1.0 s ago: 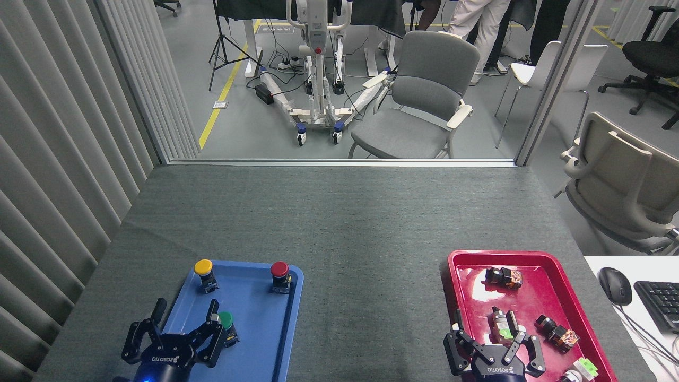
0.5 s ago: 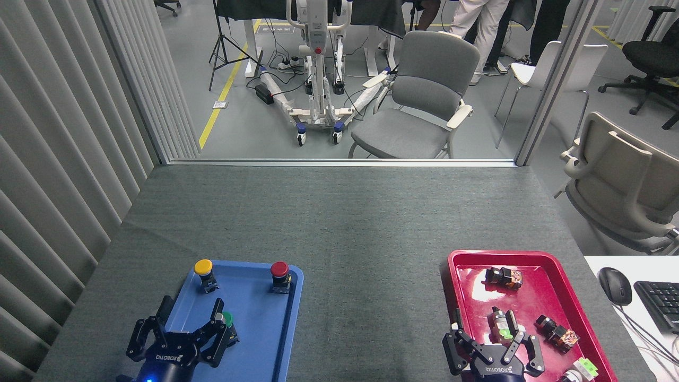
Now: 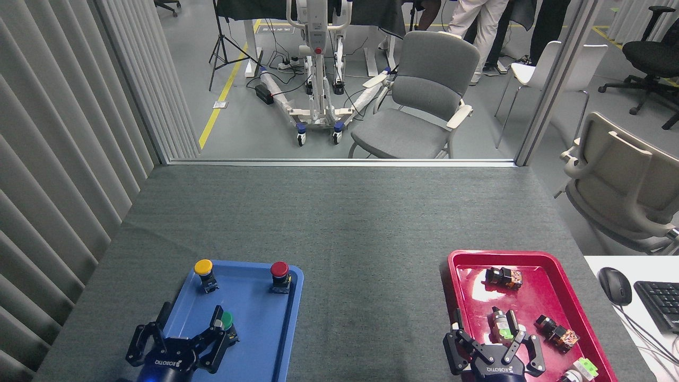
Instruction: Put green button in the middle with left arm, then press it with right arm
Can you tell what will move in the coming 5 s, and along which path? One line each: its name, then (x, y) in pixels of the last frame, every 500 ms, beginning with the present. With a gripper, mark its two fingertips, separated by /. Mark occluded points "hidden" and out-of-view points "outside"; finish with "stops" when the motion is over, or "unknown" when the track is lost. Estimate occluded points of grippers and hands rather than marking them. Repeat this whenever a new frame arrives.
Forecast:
green push button: (225, 328) (225, 328) (225, 328) (225, 328) (225, 328) (225, 328) (229, 325) (277, 315) (362, 307) (384, 333) (384, 333)
robot's left gripper: (170, 300)/(217, 302) (169, 303)/(216, 305) (168, 305)/(214, 307) (165, 312)/(211, 312) (179, 338)/(224, 333) (198, 324)/(237, 320) (223, 313)/(223, 313) (291, 285)/(291, 285) (374, 291)/(374, 291) (383, 312)/(401, 326) (374, 307)/(410, 334)
robot's right gripper: (507, 310)/(458, 310) (506, 310)/(458, 310) (506, 310)/(458, 310) (506, 310)/(458, 310) (506, 311)/(457, 310) (505, 311)/(457, 310) (506, 310)/(458, 310) (506, 311)/(458, 310) (506, 311)/(458, 311) (494, 311)/(454, 310) (444, 306)/(438, 307)

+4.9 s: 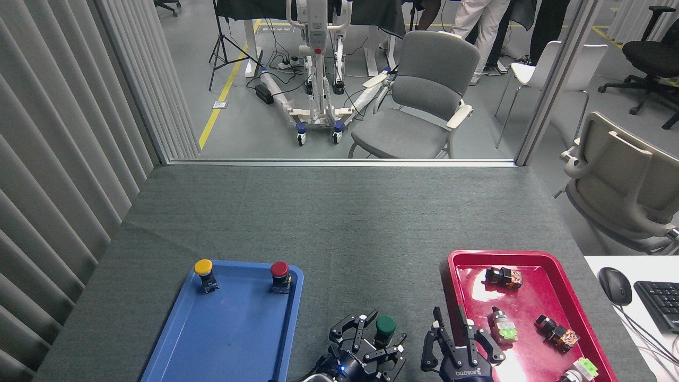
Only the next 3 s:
robot's left gripper: (372, 307)/(408, 334) (326, 300)/(365, 322) (152, 320)/(202, 316) (141, 324)/(192, 319) (148, 321)/(198, 318) (162, 319)/(209, 319) (173, 323)/(219, 325)
robot's right gripper: (454, 306)/(440, 307) (413, 309)/(413, 309) (393, 319)/(393, 319) (419, 303)/(382, 310) (478, 313)/(432, 314) (525, 336)/(476, 334) (526, 345)/(478, 342)

